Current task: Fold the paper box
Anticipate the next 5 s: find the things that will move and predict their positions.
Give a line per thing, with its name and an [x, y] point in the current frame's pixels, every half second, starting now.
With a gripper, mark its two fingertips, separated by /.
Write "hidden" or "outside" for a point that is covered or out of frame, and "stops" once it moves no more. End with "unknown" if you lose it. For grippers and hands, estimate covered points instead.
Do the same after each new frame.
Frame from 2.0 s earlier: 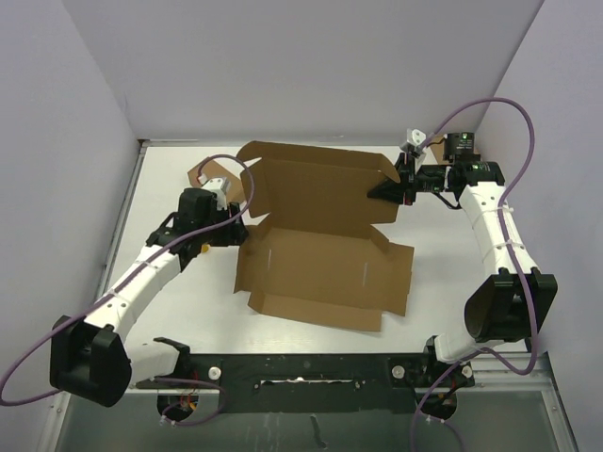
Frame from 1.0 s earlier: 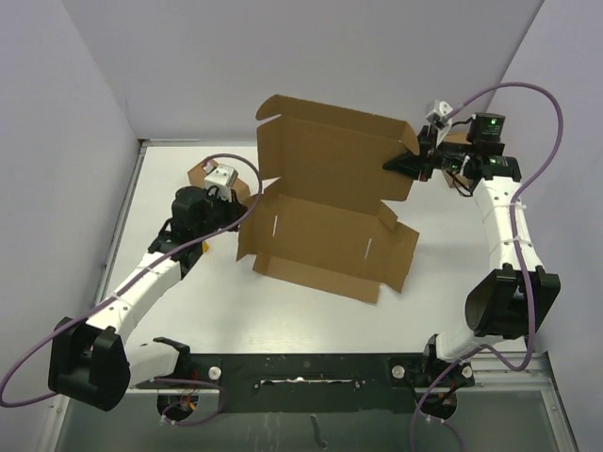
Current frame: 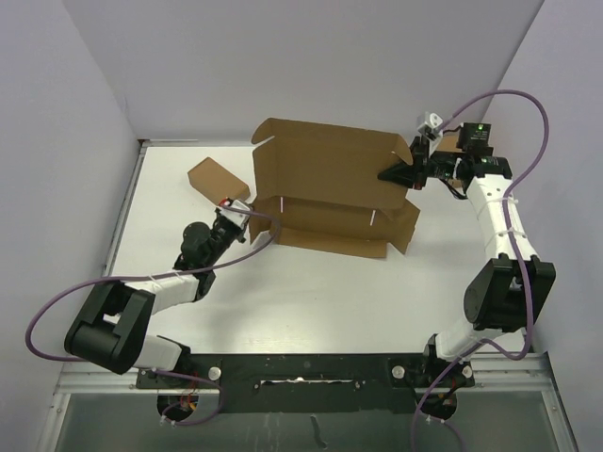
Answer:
robot's left gripper: [253, 206]/[254, 207] [256, 209]/[258, 210] [267, 210]/[269, 211] [269, 212]/[270, 213] [267, 217]/[270, 219] [253, 224]/[261, 230] [240, 216]/[252, 224] [257, 202]/[269, 214] [269, 201]/[280, 214] [278, 198]/[289, 210] [282, 197]/[288, 202]

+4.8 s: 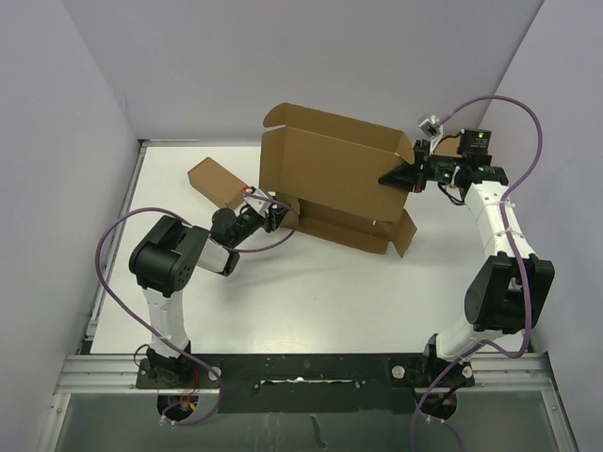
large brown cardboard box with lid: [338, 178] [338, 177] [337, 183] [333, 218] [332, 232] stops
robot's left gripper: [282, 197]/[290, 205] [284, 197]/[285, 198] [273, 204]/[275, 205] [266, 240]/[268, 240] [269, 250]/[271, 251] [266, 256]/[272, 258] [265, 259]/[269, 260] [264, 258]/[267, 259] [256, 254]/[272, 259] [234, 219]/[263, 221] [247, 166]/[266, 170]
robot's right gripper: [378, 179]/[378, 178] [378, 180]/[378, 178] [381, 168]/[381, 167] [374, 193]/[375, 192] [371, 202]/[372, 202] stops

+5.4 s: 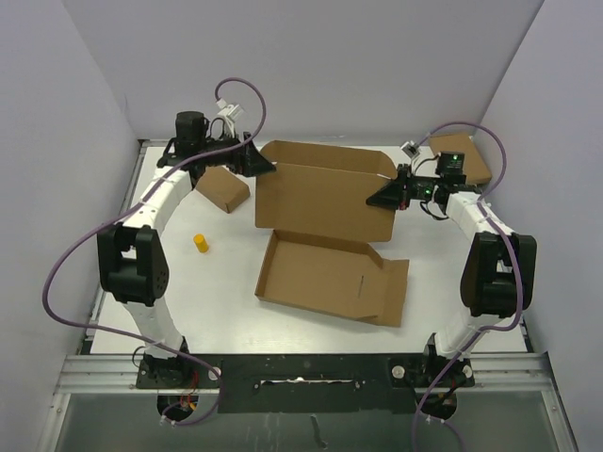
large brown cardboard box with lid: [330, 233] [328, 236] [327, 240] [317, 222] [313, 212] stops
robot's left gripper: [263, 162]/[275, 167] [276, 173]/[278, 174] [273, 187]/[274, 187] [254, 182]/[256, 183] stops
robot's right gripper: [366, 201]/[366, 200] [364, 203]/[364, 202] [368, 202]/[370, 196] [383, 218]/[392, 210] [386, 231]/[399, 226] [386, 229]/[397, 224] [394, 232]/[396, 232] [377, 240]/[379, 239] [364, 245]/[365, 243] [381, 218]/[383, 216] [368, 204]/[369, 202]

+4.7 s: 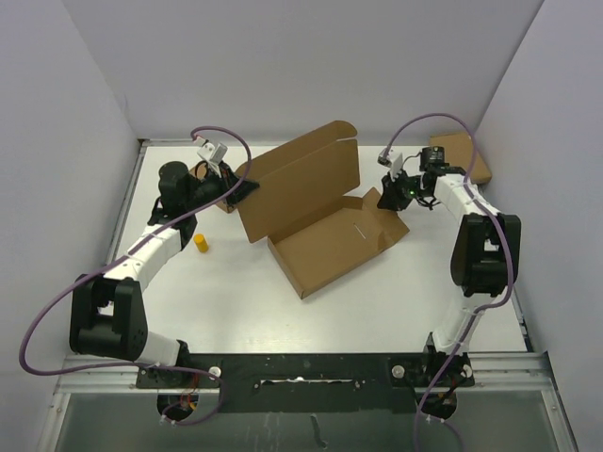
robot's right gripper: [377, 207]/[379, 205] [362, 207]/[363, 205] [350, 214]/[351, 213] [388, 201]/[399, 190] [391, 218]/[397, 214] [391, 208]/[392, 207] [374, 202]/[376, 200] [366, 214]/[368, 211] [363, 222]/[370, 216] [380, 206]/[387, 201] [397, 222]/[399, 222]

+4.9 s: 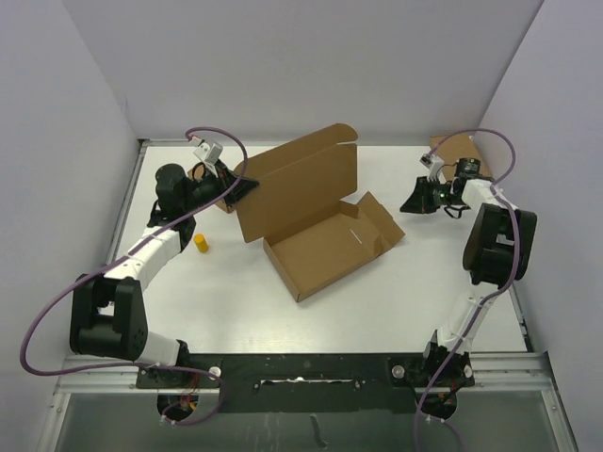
robot's right gripper: [400, 210]/[402, 210] [386, 228]/[387, 228] [373, 230]/[374, 230] [369, 227]/[371, 227] [362, 227]/[365, 229] [356, 231]/[362, 230] [350, 237]/[359, 234] [354, 238]/[361, 234] [358, 237]/[363, 234] [365, 230]/[367, 228] [366, 231]/[376, 223]

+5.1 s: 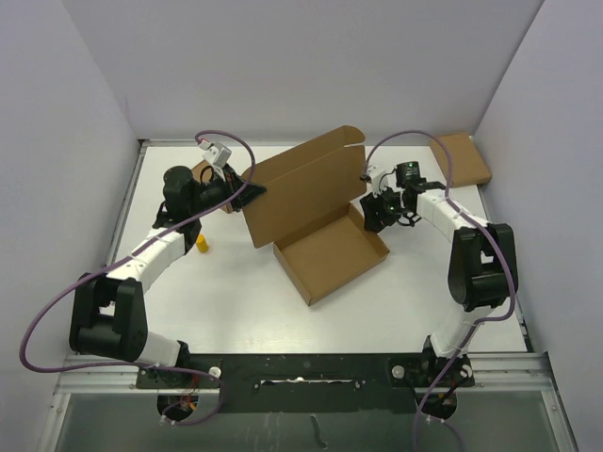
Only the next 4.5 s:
large brown cardboard box with lid: [313, 215] [315, 216] [324, 202] [320, 207] [322, 217] stops
small yellow cylinder: [201, 243] [201, 243] [201, 243] [201, 243] [201, 243] [201, 243] [201, 243] [231, 243] [271, 242] [312, 242]
robot's left gripper: [265, 187]/[265, 187] [266, 186]/[267, 187] [268, 158]/[275, 162] [219, 175]/[238, 177] [191, 233]/[213, 227] [183, 248]/[205, 237] [192, 247]/[204, 241] [199, 243]/[207, 238] [257, 224]/[262, 222] [310, 240]/[315, 243]
robot's right gripper: [365, 228]/[376, 219] [373, 222]/[383, 212] [378, 218]/[388, 208] [380, 216]/[390, 206] [380, 215]/[389, 205] [379, 215]/[389, 206] [379, 216]/[388, 206] [373, 218]/[381, 207] [356, 238]/[358, 216] [348, 255]/[346, 228]

